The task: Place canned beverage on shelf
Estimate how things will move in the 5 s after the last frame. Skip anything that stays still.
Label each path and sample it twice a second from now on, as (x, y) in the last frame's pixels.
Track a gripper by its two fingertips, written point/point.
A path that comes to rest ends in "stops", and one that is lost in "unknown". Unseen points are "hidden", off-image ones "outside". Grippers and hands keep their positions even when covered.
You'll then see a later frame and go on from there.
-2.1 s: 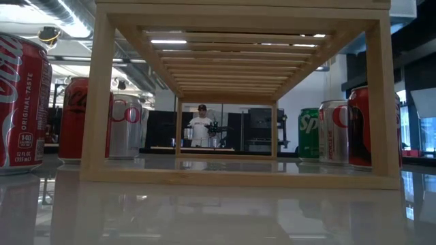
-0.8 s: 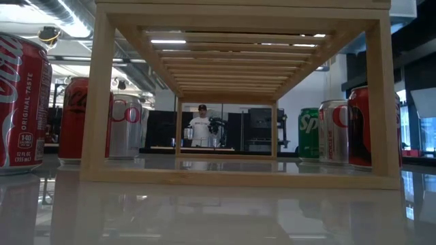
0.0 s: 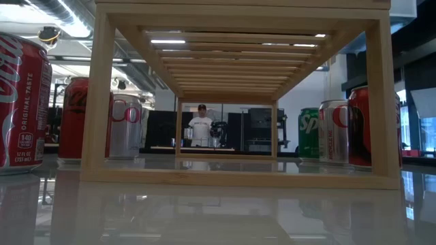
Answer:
robot's left gripper: (189, 32)/(190, 18) (163, 16)/outside (170, 41)/(168, 27) (184, 44)/(182, 28) (187, 37)/(181, 18) (185, 31)/(181, 13) (189, 20)/(188, 2) (199, 20)/(200, 2) (200, 21)/(202, 4) stops
robot's right gripper: (191, 36)/(198, 45) (191, 33)/(199, 43) (191, 32)/(199, 42) (191, 28)/(198, 39) (192, 21)/(199, 32) (192, 21)/(200, 32) (191, 16)/(197, 28) (190, 13)/(195, 25) (191, 14)/(196, 26) (190, 19)/(196, 31) (190, 19)/(196, 32)

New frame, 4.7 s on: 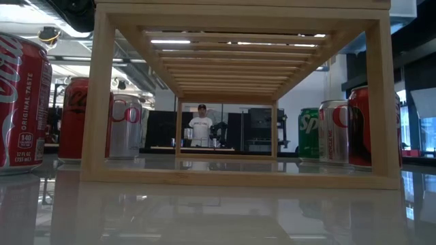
robot's left gripper: (199, 19)/(202, 5) (199, 19)/(202, 6) (199, 20)/(202, 7) (198, 28)/(201, 17) (196, 39)/(200, 28) (200, 56)/(204, 47) (202, 58)/(207, 50) (201, 61)/(207, 52) (201, 60)/(207, 51) (199, 51)/(204, 41) (197, 29)/(202, 17)
robot's right gripper: (190, 19)/(196, 30) (190, 20)/(196, 33) (190, 20)/(196, 33) (190, 23)/(199, 36) (202, 26)/(209, 39) (205, 38)/(215, 48) (207, 43)/(216, 53) stops

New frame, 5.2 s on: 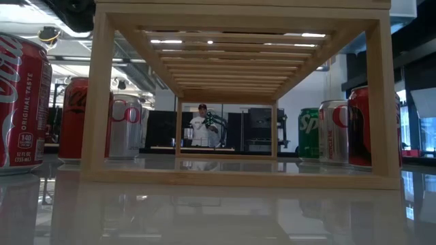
robot's left gripper: (190, 21)/(195, 8) (158, 52)/(163, 42) (165, 73)/(172, 66) (177, 78)/(185, 71) (177, 74)/(185, 66) (167, 54)/(172, 44) (169, 45)/(171, 32) stops
robot's right gripper: (207, 46)/(216, 55) (207, 46)/(216, 55) (207, 46)/(216, 55) (207, 46)/(216, 55) (209, 45)/(218, 54) (240, 35)/(245, 43) (272, 63)/(275, 72) (297, 83)/(287, 84) (306, 105)/(293, 107) (309, 116)/(295, 119) (309, 118)/(295, 120)

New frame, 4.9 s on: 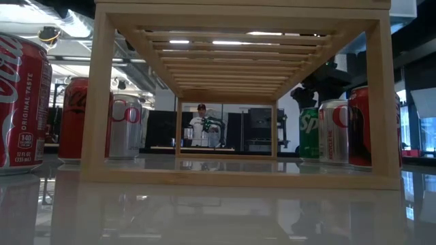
green Sprite can: (312, 135) (312, 135) (312, 134) (314, 129) (313, 105) (304, 77) hidden hidden hidden hidden hidden
robot's right gripper: (309, 118)/(295, 120) (308, 117)/(295, 120) (307, 118)/(296, 120) (309, 117)/(298, 120) (307, 89)/(297, 93) (300, 58)/(292, 63) (293, 39)/(285, 45) (276, 28)/(268, 35) (266, 44)/(258, 50) stops

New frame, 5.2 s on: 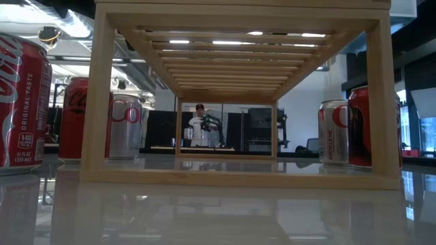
robot's left gripper: (169, 45)/(171, 31) (169, 45)/(171, 31) (169, 45)/(171, 31) (169, 45)/(171, 31) (169, 45)/(171, 31) (169, 45)/(171, 31) (169, 45)/(172, 31) (167, 48)/(171, 34) (134, 43)/(136, 31) (129, 69)/(134, 59) (130, 89)/(141, 77)
robot's right gripper: (265, 43)/(256, 50) (265, 44)/(256, 50) (266, 43)/(255, 51) (264, 42)/(253, 50) (266, 47)/(256, 52) (286, 23)/(275, 31) (310, 23)/(294, 37) (318, 48)/(306, 60) (319, 74)/(308, 84) (313, 70)/(303, 81) (313, 71)/(303, 81)

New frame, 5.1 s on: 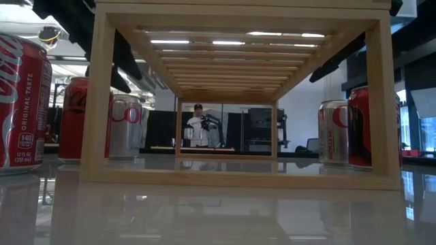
robot's left gripper: (131, 92)/(141, 81) (126, 99)/(134, 91) (125, 109)/(134, 106) (127, 110)/(131, 108) (130, 109)/(126, 109) (133, 109)/(129, 108) (133, 109)/(130, 108) (134, 108)/(130, 107) (134, 108)/(133, 105) (132, 108)/(138, 105) (129, 110)/(142, 102)

